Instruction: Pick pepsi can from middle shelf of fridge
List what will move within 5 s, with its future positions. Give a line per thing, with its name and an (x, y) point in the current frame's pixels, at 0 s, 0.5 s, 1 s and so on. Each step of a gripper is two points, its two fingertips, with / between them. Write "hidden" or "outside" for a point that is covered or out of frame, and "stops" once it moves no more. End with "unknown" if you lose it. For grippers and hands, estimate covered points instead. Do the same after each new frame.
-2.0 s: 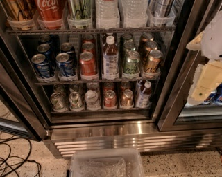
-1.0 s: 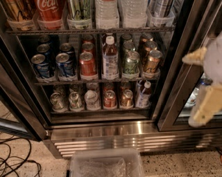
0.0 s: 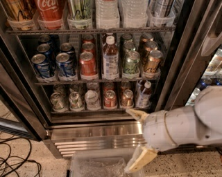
robot gripper with yellow fingers: (126, 110)/(127, 171) (109, 122)/(95, 176) (96, 123)/(72, 176) (89, 120)/(59, 176) (92, 119)/(60, 173) (95, 103)/(64, 153) (90, 80)/(62, 128) (77, 76)/(43, 119) (64, 82)/(22, 121) (58, 87)/(9, 124) (61, 87)/(14, 121)

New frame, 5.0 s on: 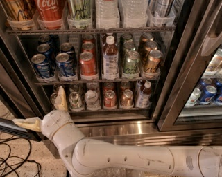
robot gripper with yellow fingers: (61, 87)/(14, 121) (58, 84)/(11, 115) (52, 85)/(13, 107) (43, 86)/(17, 98) (42, 85)/(16, 92) (44, 81)/(14, 86) (45, 75)/(14, 78) (47, 75)/(19, 78) (48, 74)/(22, 80) (48, 73)/(24, 81) (50, 71)/(27, 78)

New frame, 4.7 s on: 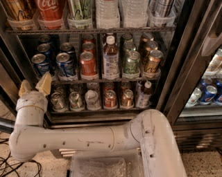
blue Pepsi can: (42, 66) (42, 66) (42, 66) (42, 66) (42, 66) (43, 66) (43, 66) (41, 65) (37, 63) (33, 69) (28, 88)
blue Pepsi can: (47, 56) (47, 56) (47, 56) (47, 56) (47, 56) (47, 56) (47, 56) (47, 56) (45, 59) (44, 63) (43, 66)
blue Pepsi can: (48, 47) (48, 47) (48, 47) (48, 47) (48, 47) (48, 47) (48, 47) (48, 47) (47, 50) (46, 54) (45, 56)
robot gripper with yellow fingers: (48, 72)/(25, 80) (51, 71)/(27, 76) (52, 69)/(29, 73) (53, 67)/(30, 70) (54, 64)/(31, 66) (53, 63)/(33, 66) (53, 63)/(33, 66) (51, 60)/(30, 65) (47, 57)/(25, 63) (44, 62)/(20, 69) (41, 81)/(15, 89)

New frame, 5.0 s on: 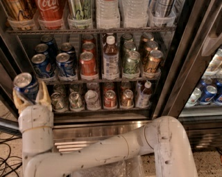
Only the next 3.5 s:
blue Pepsi can: (28, 88) (21, 104) (13, 119) (8, 130) (9, 126) (18, 123) (37, 122) (47, 124)
robot gripper with yellow fingers: (41, 81)/(15, 89) (27, 94)/(9, 106) (13, 106)/(4, 124) (4, 115)/(0, 136) (6, 112)/(1, 134) (16, 110)/(8, 132) (37, 110)/(28, 131) (50, 112)/(38, 133)

